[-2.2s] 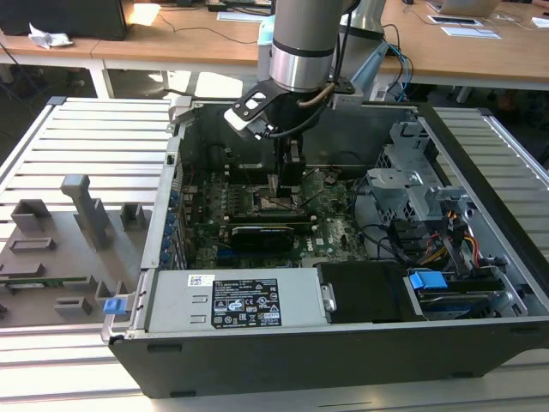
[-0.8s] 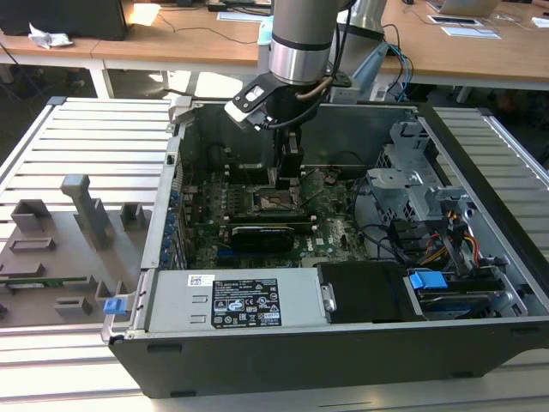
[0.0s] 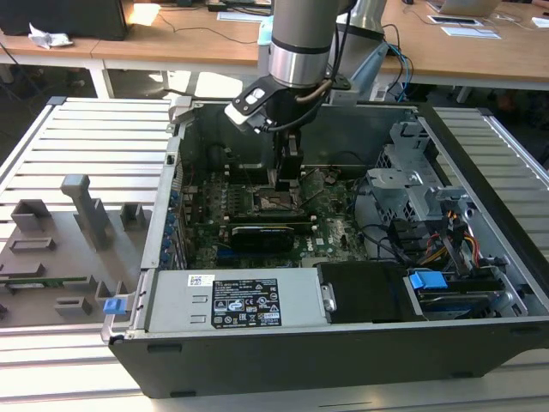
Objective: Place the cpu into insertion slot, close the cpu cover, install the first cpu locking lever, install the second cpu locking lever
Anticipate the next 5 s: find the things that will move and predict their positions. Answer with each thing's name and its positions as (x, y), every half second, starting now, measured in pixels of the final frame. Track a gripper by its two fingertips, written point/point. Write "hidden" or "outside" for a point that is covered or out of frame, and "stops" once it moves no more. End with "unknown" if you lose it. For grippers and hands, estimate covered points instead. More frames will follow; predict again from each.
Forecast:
square silver CPU: (278, 181) (277, 184) (277, 187) (275, 189) (274, 191) (274, 194) (274, 196) stops
gripper: (282, 190)/(279, 173) (281, 193)/(279, 176) (281, 196)/(278, 179) (279, 197)/(277, 180) (277, 199)/(275, 182) (276, 202)/(274, 185) (275, 205)/(273, 188) stops

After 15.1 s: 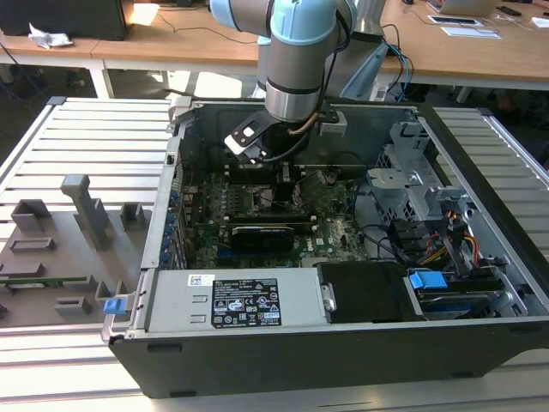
gripper: (277, 209)/(276, 193) (278, 210)/(275, 191) (278, 209)/(276, 189) (278, 204)/(276, 186) (272, 198)/(272, 192) (272, 196)/(272, 196) (272, 197)/(271, 197) (273, 198)/(273, 198) (281, 198)/(281, 198) (283, 194)/(283, 194) (284, 190)/(284, 189)

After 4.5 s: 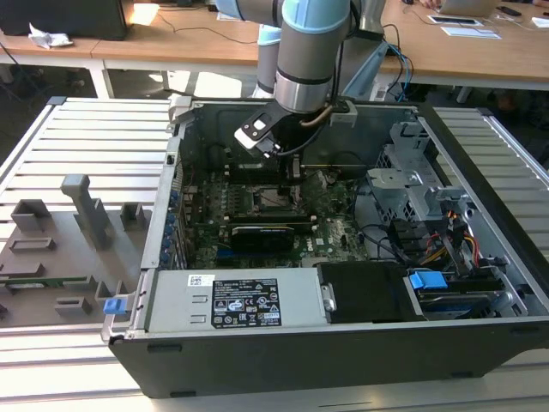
gripper: (283, 194)/(283, 194) (284, 190)/(284, 189) (284, 186)/(284, 186) (285, 183)/(285, 183) (286, 176)/(286, 176) (286, 175)/(286, 175) stops

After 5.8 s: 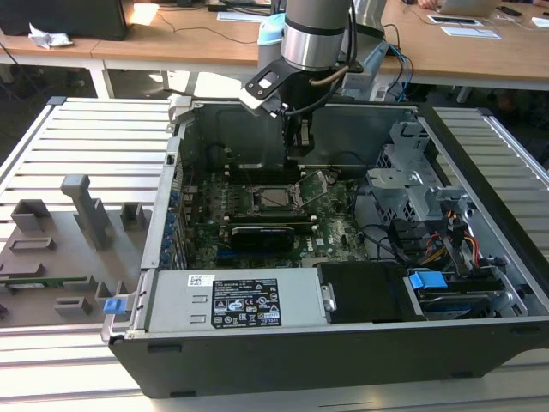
gripper: (289, 168)/(289, 168) (290, 165)/(290, 165) (292, 165)/(292, 164) (303, 165)/(303, 164) (313, 164)/(313, 164) (323, 164)/(322, 164) (328, 164)/(328, 164) (331, 164)/(331, 164) (344, 164)/(344, 164) stops

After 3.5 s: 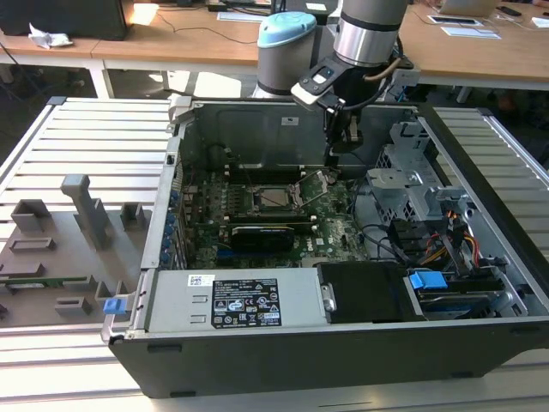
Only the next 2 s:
gripper: (331, 164)/(331, 164) (344, 164)/(344, 164) (348, 164)/(348, 164) stops

